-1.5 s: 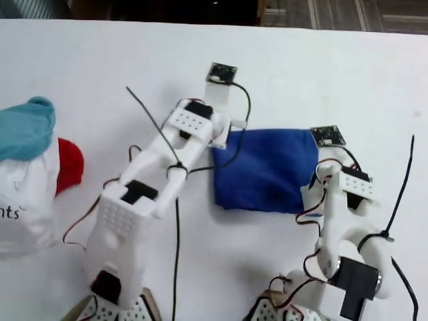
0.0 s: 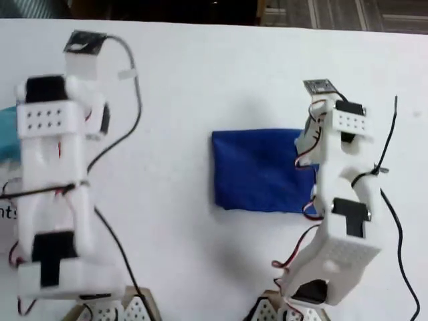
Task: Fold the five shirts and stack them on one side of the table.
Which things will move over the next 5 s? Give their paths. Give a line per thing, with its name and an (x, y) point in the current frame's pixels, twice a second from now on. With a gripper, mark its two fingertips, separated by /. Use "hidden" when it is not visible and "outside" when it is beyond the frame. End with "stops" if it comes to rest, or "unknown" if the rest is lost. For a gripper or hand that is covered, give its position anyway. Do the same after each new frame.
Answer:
folded blue shirt: (266, 171) (266, 171) (266, 172) (303, 154) (345, 134) (362, 129) (372, 128) (373, 131) stops
left gripper: (90, 130)/(99, 130) (86, 146)/(95, 146) (81, 161)/(90, 161) (78, 165)/(87, 165) (68, 166)/(78, 166) (59, 168)/(68, 167) (57, 169)/(66, 167) (48, 162)/(58, 161) outside outside outside
right gripper: (301, 160)/(299, 144) (298, 163)/(296, 144) (295, 165)/(293, 144) (333, 147)/(334, 132) (375, 130)/(377, 121) (388, 130)/(391, 122) (399, 127)/(401, 119) (395, 121)/(397, 106) (393, 95)/(399, 80) (342, 145)/(352, 124) (327, 173)/(336, 149)

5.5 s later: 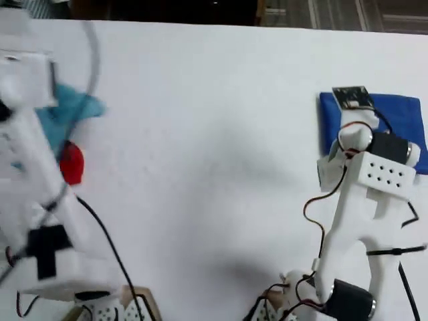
teal shirt: (45, 122) (81, 153) (80, 151) (78, 151) (77, 150) (78, 149) (83, 146) (156, 137) (195, 136) stops
white shirt with black lettering: (24, 194) (25, 192) (23, 185) (23, 180) (23, 177) (24, 176) (25, 175) stops
left gripper: (32, 94)/(40, 92) (93, 116)/(104, 119) (23, 123)/(39, 120) outside outside outside outside outside (37, 158)/(52, 153) (89, 124)/(106, 123) (105, 115)/(122, 110)
right gripper: (322, 189)/(332, 165) (333, 199)/(343, 175) (281, 182)/(285, 162) (211, 173)/(206, 153) (158, 171)/(146, 154) (150, 169)/(139, 156) (172, 149)/(166, 140) (245, 112)/(243, 104) (286, 115)/(288, 104) (261, 136)/(261, 116) (279, 156)/(280, 133)

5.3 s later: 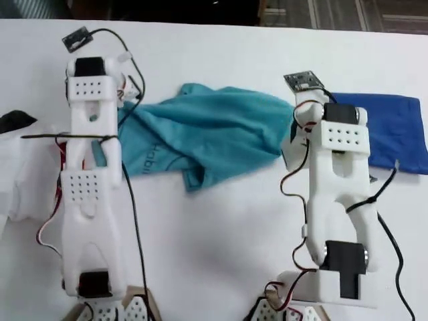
teal shirt: (195, 136) (195, 136) (192, 133) (184, 127) (178, 127) (172, 126) (170, 130) (173, 136) (175, 141) stops
left gripper: (115, 109)/(132, 102) (119, 107)/(126, 103) (106, 99)/(113, 96) (75, 87)/(82, 84) (65, 89)/(71, 86) (55, 91)/(61, 88) (57, 105)/(63, 102) (68, 127)/(74, 124) (79, 149)/(85, 147) (81, 153)/(87, 151) (81, 152)/(87, 150)
right gripper: (290, 169)/(292, 144) (289, 168)/(291, 144) (265, 172)/(265, 148) (202, 185)/(197, 164) (195, 174)/(189, 156) (187, 164)/(182, 148) (194, 169)/(187, 153) (210, 183)/(201, 168) (226, 198)/(215, 183) (225, 191)/(216, 180) (219, 179)/(215, 172)

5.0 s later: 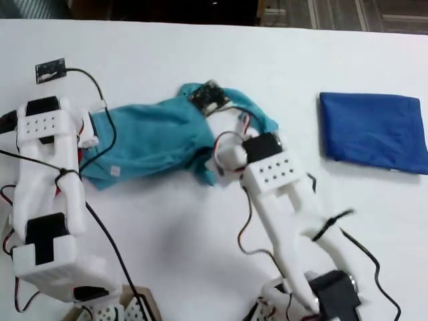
teal shirt: (177, 138) (174, 137) (172, 137) (176, 142) (186, 151) stops
left gripper: (81, 152)/(87, 150) (81, 150)/(87, 148) (72, 153)/(78, 151) stops
right gripper: (219, 179)/(215, 172) (205, 207)/(194, 192) (208, 186)/(202, 178) (232, 190)/(227, 182) (250, 221)/(243, 211) (247, 212)/(241, 199) (245, 202)/(239, 188) (255, 196)/(250, 184) (261, 197)/(257, 184) (263, 201)/(258, 184) (265, 205)/(259, 185)

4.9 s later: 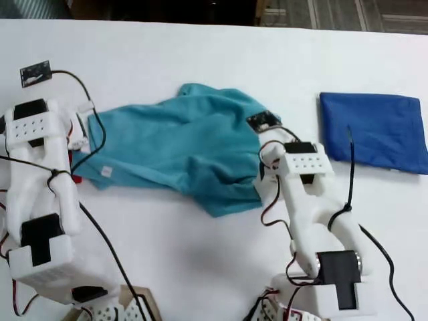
teal shirt: (186, 148) (186, 148) (186, 148) (186, 148) (183, 143) (180, 144) (178, 146) stops
left gripper: (72, 154)/(78, 152) (72, 154)/(78, 152) (72, 154)/(78, 152) (72, 154)/(78, 152) (79, 157)/(86, 155) (85, 168)/(101, 166) (79, 187)/(101, 188) (73, 200)/(93, 205) (75, 199)/(91, 207) (78, 198)/(89, 209) (78, 196)/(86, 208)
right gripper: (265, 205)/(259, 185) (265, 205)/(259, 187) (264, 205)/(259, 189) (260, 201)/(257, 191) (268, 171)/(266, 163) (269, 162)/(267, 154) stops

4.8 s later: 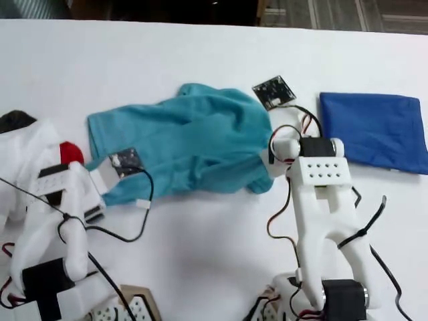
teal shirt: (177, 146) (179, 145) (180, 144) (182, 141) (194, 112) (198, 131) (196, 180) (189, 220) (165, 225) (140, 230) (128, 232)
left gripper: (79, 197)/(88, 211) (77, 194)/(85, 205) (76, 191)/(81, 198) (73, 181)/(78, 187) (78, 139)/(83, 144) (79, 136)/(84, 141) (76, 159)/(82, 165) (68, 179)/(75, 185) (41, 190)/(47, 196) (14, 200)/(18, 206) outside
right gripper: (269, 164)/(266, 156) (269, 164)/(266, 156) (269, 164)/(266, 156) (268, 155)/(266, 147) (300, 82)/(305, 75) outside outside outside outside (150, 173)/(141, 162) (141, 181)/(131, 170)

